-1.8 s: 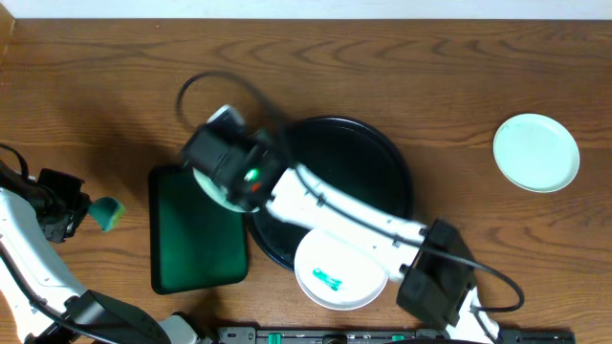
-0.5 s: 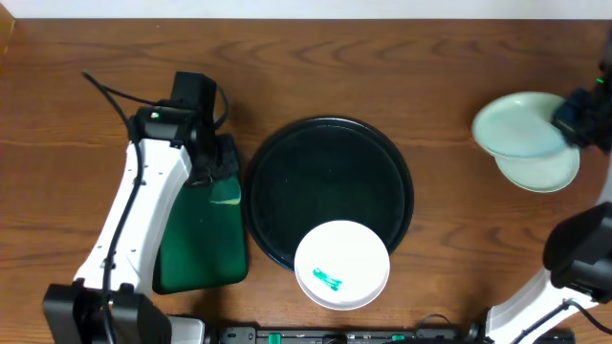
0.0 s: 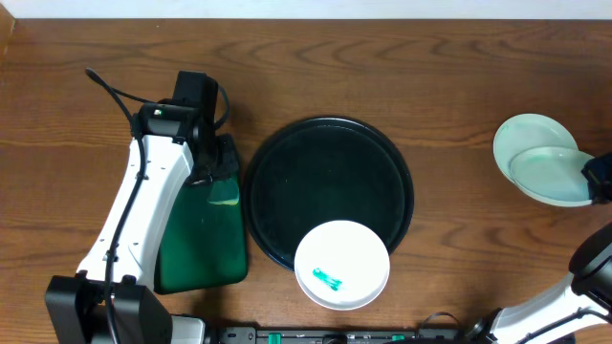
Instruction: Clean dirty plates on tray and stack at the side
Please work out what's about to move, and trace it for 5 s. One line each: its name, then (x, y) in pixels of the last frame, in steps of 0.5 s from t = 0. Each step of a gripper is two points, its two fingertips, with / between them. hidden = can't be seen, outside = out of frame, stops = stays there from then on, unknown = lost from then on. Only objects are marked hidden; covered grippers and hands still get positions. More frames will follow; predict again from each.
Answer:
mint green plate: (555, 176) (529, 149) stops
white plate: (341, 265) (341, 265) (341, 265) (341, 265) (341, 265) (341, 265) (339, 263) (332, 259) (330, 262) (338, 233) (346, 195)
green and yellow sponge: (223, 187) (223, 187) (223, 188) (206, 185) (203, 184) (202, 187) (201, 189) stops
robot's left gripper: (218, 172)/(221, 171) (218, 173)/(221, 172) (217, 173)/(220, 172) (199, 172)/(202, 171) (195, 170)/(198, 169) (193, 176)/(196, 174) stops
robot's right gripper: (593, 201)/(593, 201) (555, 177)/(558, 181) (532, 154)/(546, 170) (426, 164)/(449, 172) (390, 250)/(418, 254) (364, 289)/(396, 292) (366, 290)/(390, 297) (371, 275)/(380, 278) (375, 278)/(375, 278) (371, 249)/(371, 249) (384, 205)/(384, 205)

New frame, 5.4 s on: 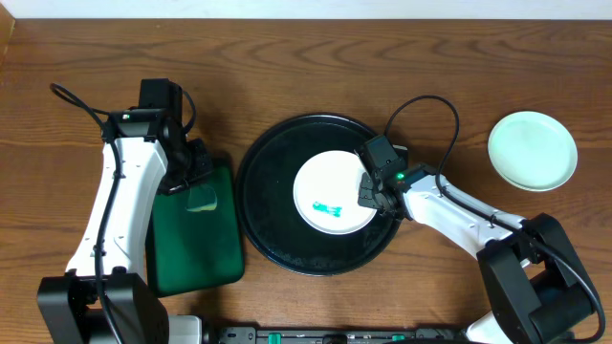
white plate: (337, 192) (329, 195) (320, 198) (316, 200) (316, 200) (316, 200) (315, 201) (313, 207) (325, 196) (334, 183) (322, 194)
green and yellow sponge: (201, 193) (202, 203) (202, 214) (203, 220) (204, 221) (204, 223) (205, 225) (205, 225) (205, 224) (205, 218) (201, 206)
robot's left gripper: (193, 180)/(196, 179) (187, 209)/(189, 208) (199, 211)/(202, 210) (200, 211)/(202, 210) (200, 213)/(203, 212) (200, 215)/(203, 214) (200, 217)/(203, 216) (200, 217)/(203, 216) (200, 217)/(203, 215) (200, 210)/(203, 209) (203, 209)/(206, 208)
robot's right gripper: (376, 195)/(376, 195) (376, 195)/(376, 195) (354, 199)/(364, 199) (338, 185)/(357, 169) (328, 193)/(337, 172) (328, 181)/(336, 160) (321, 170)/(327, 156) (325, 175)/(325, 175) (347, 166)/(347, 166) (385, 177)/(385, 177) (362, 188)/(362, 188)

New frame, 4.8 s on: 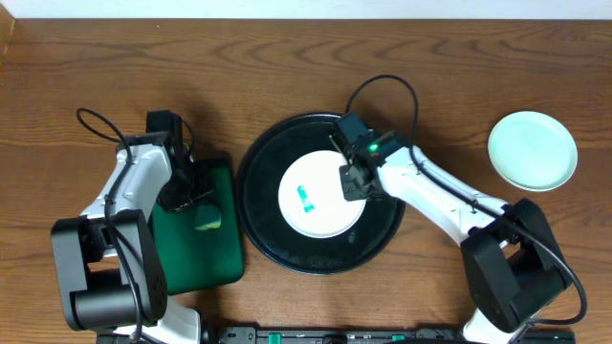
green and yellow sponge: (205, 211) (196, 199) (186, 186) (177, 177) (177, 176) (178, 177) (195, 182) (236, 191) (280, 195) (324, 200) (338, 202)
robot's left gripper: (201, 202)/(203, 201) (202, 210)/(204, 208) (178, 181)/(181, 180) (169, 175)/(172, 174) (169, 175)/(172, 174) (169, 175)/(172, 174) (184, 194)/(186, 193) (237, 180)/(239, 179) (304, 183)/(306, 182) (347, 195)/(349, 194) (336, 202)/(338, 201)
robot's right gripper: (363, 187)/(363, 187) (362, 189)/(362, 189) (361, 189)/(361, 189) (362, 190)/(362, 190) (368, 188)/(368, 188) (368, 188)/(368, 188) (367, 187)/(367, 187) (366, 186)/(366, 186) (364, 185)/(364, 185) (364, 187)/(364, 187) (351, 190)/(378, 185)

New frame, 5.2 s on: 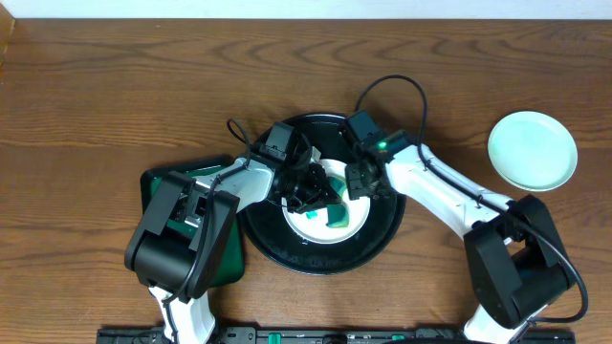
white plate: (326, 201) (326, 201) (321, 201) (318, 200) (315, 200) (313, 200) stops
green and yellow sponge: (336, 203) (336, 203) (332, 203) (308, 203) (294, 203) (318, 200) (338, 197) (318, 185) (288, 197) (292, 198) (307, 196)
round black tray: (320, 194) (320, 194) (318, 193) (315, 191) (313, 190) stops
robot's left gripper: (336, 202)/(338, 201) (336, 203)/(338, 201) (333, 203)/(335, 202) (315, 210)/(317, 209) (281, 195)/(284, 194) (332, 196)/(334, 196) (344, 193)/(346, 191) (309, 181)/(312, 180) (272, 193)/(275, 193) (296, 199)/(299, 199) (337, 203)/(339, 203)
robot's right gripper: (357, 188)/(383, 186) (356, 190)/(368, 189) (356, 188)/(356, 188) (354, 192)/(354, 192) (352, 196)/(352, 196) (352, 197)/(352, 197) (353, 199)/(353, 199) (353, 200)/(353, 200) stops

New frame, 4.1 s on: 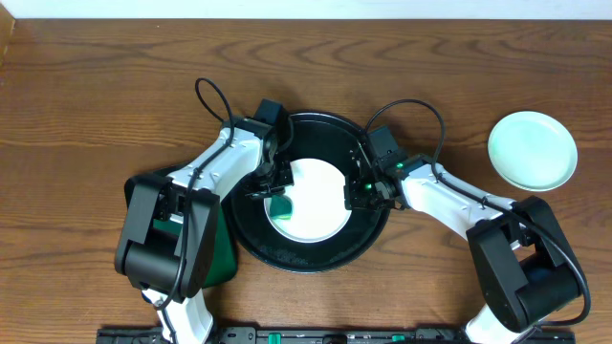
green and yellow sponge: (280, 200) (296, 198) (311, 196) (325, 194) (303, 201) (282, 208) (259, 213) (222, 216) (170, 219) (139, 222) (167, 221)
robot's left gripper: (273, 195)/(275, 194) (317, 205)/(319, 205) (341, 198)/(344, 198) (311, 185)/(313, 185) (270, 196)/(273, 196) (265, 206)/(268, 205) (256, 196)/(260, 195) (200, 192)/(204, 191) (120, 215)/(123, 212) (135, 207)/(138, 205) (167, 214)/(170, 212)
robot's right gripper: (349, 202)/(349, 202) (349, 202)/(349, 202) (350, 203)/(350, 203) (352, 203)/(352, 203) (350, 204)/(350, 204) (345, 207)/(345, 207) (346, 208)/(346, 208) (352, 203)/(352, 203) (352, 186)/(352, 186) stops

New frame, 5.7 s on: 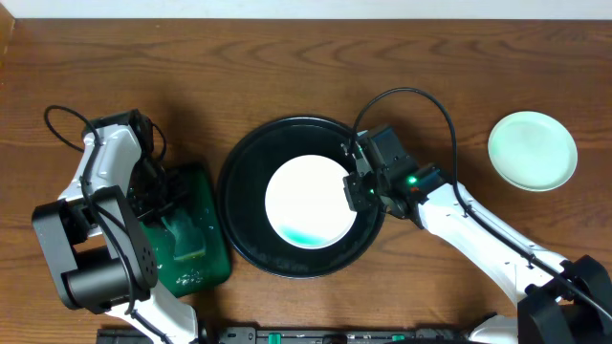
white plate: (311, 202) (309, 192) (314, 188) (314, 168) (334, 168) (337, 169) (338, 168) (309, 173) (385, 123) (498, 136) (537, 149)
robot's left gripper: (167, 227)/(188, 215) (162, 206)/(187, 192) (150, 189)/(181, 174) (150, 186)/(182, 171) (152, 186)/(183, 170) (152, 186)/(183, 170) (152, 186)/(183, 170) (152, 186)/(183, 170) (156, 186)/(187, 171) (162, 187)/(192, 172) (162, 187)/(192, 172)
robot's right gripper: (350, 186)/(350, 186) (346, 170)/(346, 170) (344, 161)/(344, 161) (339, 143)/(339, 143) (335, 152)/(335, 152) (340, 150)/(340, 150) (340, 150)/(340, 150) (328, 161)/(328, 161) (432, 117)/(432, 117) (572, 153)/(572, 153) (569, 179)/(569, 179)

